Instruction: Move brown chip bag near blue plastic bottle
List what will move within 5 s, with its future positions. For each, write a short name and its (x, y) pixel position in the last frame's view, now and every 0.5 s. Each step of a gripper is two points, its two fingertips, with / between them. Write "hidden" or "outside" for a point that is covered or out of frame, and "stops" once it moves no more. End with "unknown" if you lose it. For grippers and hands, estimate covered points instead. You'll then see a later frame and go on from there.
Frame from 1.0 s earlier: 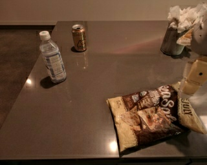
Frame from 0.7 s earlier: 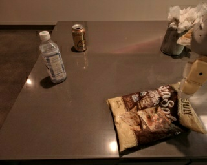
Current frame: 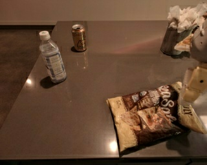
brown chip bag: (153, 116) (153, 116) (153, 116) (153, 116) (152, 116) (144, 113) (127, 103) (110, 98) (93, 93) (84, 96) (80, 96)
robot gripper: (175, 48)/(180, 104) (163, 63)/(173, 121) (155, 75)/(165, 126) (149, 86)/(157, 123) (147, 93)/(150, 112) (140, 92)/(141, 100) (124, 83)/(125, 89) (106, 77)/(107, 83) (88, 71)/(89, 78) (78, 74)/(79, 81) (73, 72)/(75, 84)

